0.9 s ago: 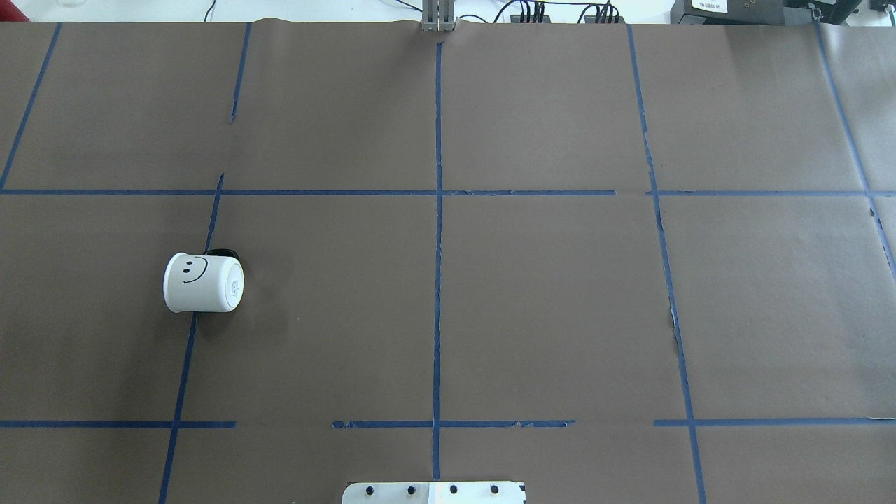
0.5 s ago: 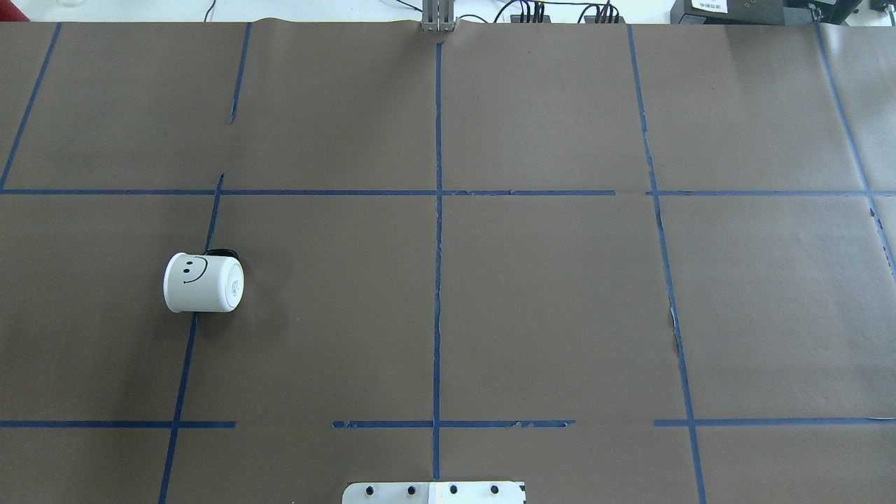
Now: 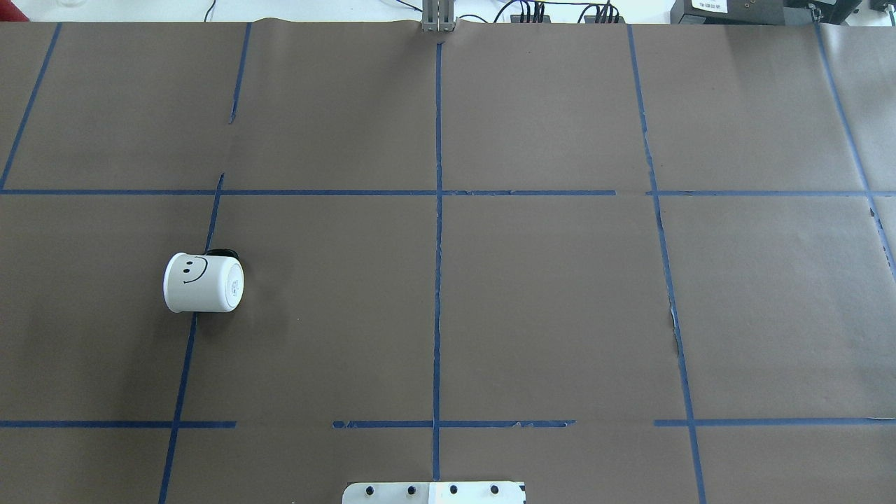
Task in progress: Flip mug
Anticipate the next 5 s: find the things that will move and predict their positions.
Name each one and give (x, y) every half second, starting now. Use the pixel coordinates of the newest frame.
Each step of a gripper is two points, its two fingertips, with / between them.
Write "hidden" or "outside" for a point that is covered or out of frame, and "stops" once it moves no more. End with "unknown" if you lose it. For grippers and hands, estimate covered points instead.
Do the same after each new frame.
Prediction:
white smiley mug with black handle: (204, 281) (204, 281) (204, 281) (204, 281) (204, 281) (204, 281) (211, 284) (223, 283) (250, 281) (289, 272) (344, 259)
robot's left gripper: outside outside (71, 224)/(106, 228) (129, 248)/(150, 254) (159, 254)/(179, 251) (185, 279)/(203, 272) (211, 291)/(223, 285) (229, 278)/(234, 275) (242, 274)/(243, 273) (278, 267)/(280, 266) (355, 236)/(358, 234)

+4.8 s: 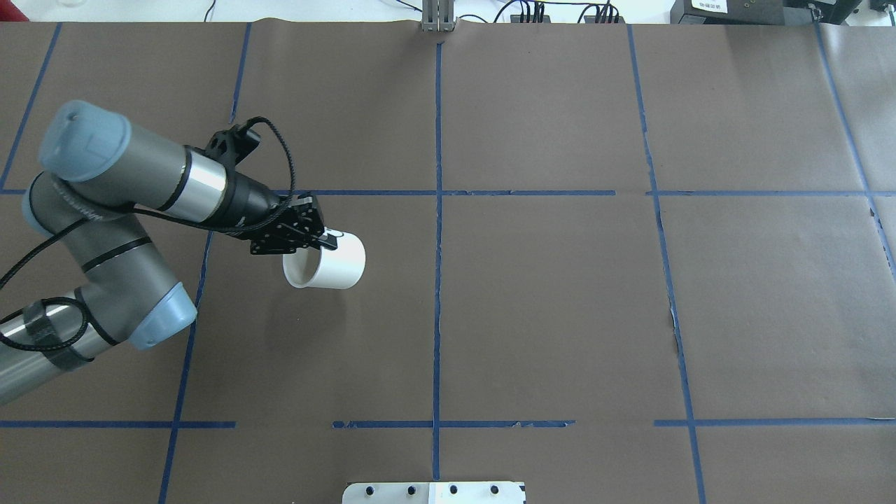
white smiley mug with black handle: (325, 260) (380, 256) (409, 281) (428, 300) (431, 303) stops
robot's left gripper: (328, 246)/(331, 244) (400, 235)/(404, 233) (444, 268)/(447, 267) (451, 298)/(455, 296) (422, 298)/(470, 277) (314, 236)/(374, 223) (107, 151)/(169, 161) outside outside outside outside

